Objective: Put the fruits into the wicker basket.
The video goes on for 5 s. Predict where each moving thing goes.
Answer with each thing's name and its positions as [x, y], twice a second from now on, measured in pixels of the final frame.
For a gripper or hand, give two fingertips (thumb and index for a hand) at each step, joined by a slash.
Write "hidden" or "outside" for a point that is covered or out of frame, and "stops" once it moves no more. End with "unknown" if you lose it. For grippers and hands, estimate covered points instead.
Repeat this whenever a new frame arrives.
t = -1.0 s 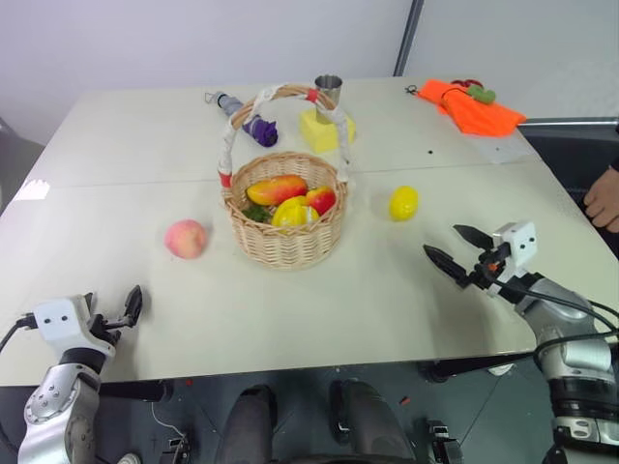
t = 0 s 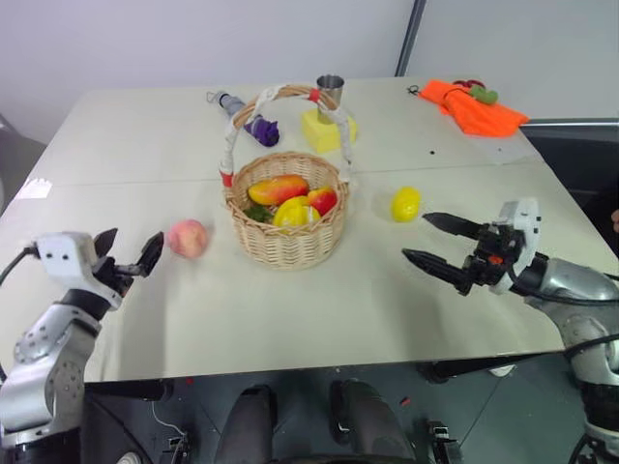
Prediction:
pink peach: [186, 239] [186, 239] [212, 221] [260, 186] [257, 196] [254, 206] [253, 208] [257, 207] [254, 207] [291, 196] [355, 178]
yellow lemon: [404, 203] [404, 203] [404, 203] [405, 203] [408, 203] [411, 204] [365, 202] [300, 194] [283, 193] [322, 186] [388, 173]
wicker basket with handle: [286, 186] [286, 186] [286, 186] [286, 186] [286, 186] [286, 186] [286, 186] [286, 186] [286, 186] [327, 177] [394, 163]
left gripper: [117, 228]/[161, 232] [156, 227]/[192, 236] [194, 207]/[225, 219] [244, 166]/[278, 189] [257, 184]/[291, 213] [271, 202]/[304, 237] [222, 211]/[254, 241] [210, 213]/[243, 238] [219, 205]/[251, 234] [226, 204]/[259, 234] [229, 208]/[261, 238]
right gripper: [401, 250]/[422, 216] [357, 281]/[368, 229] [346, 280]/[356, 225] [361, 251]/[377, 205] [375, 230]/[394, 197] [389, 209]/[411, 189] [345, 216]/[369, 182] [282, 199]/[310, 164] [313, 179]/[345, 152] [360, 165]/[392, 147] [430, 159]/[458, 148]
human hand: [612, 218]/[614, 229] outside outside outside outside [609, 222]/[613, 234] [589, 202]/[592, 215] [573, 186]/[581, 196] [551, 167]/[560, 181] [546, 161]/[554, 176] [546, 157]/[552, 171]

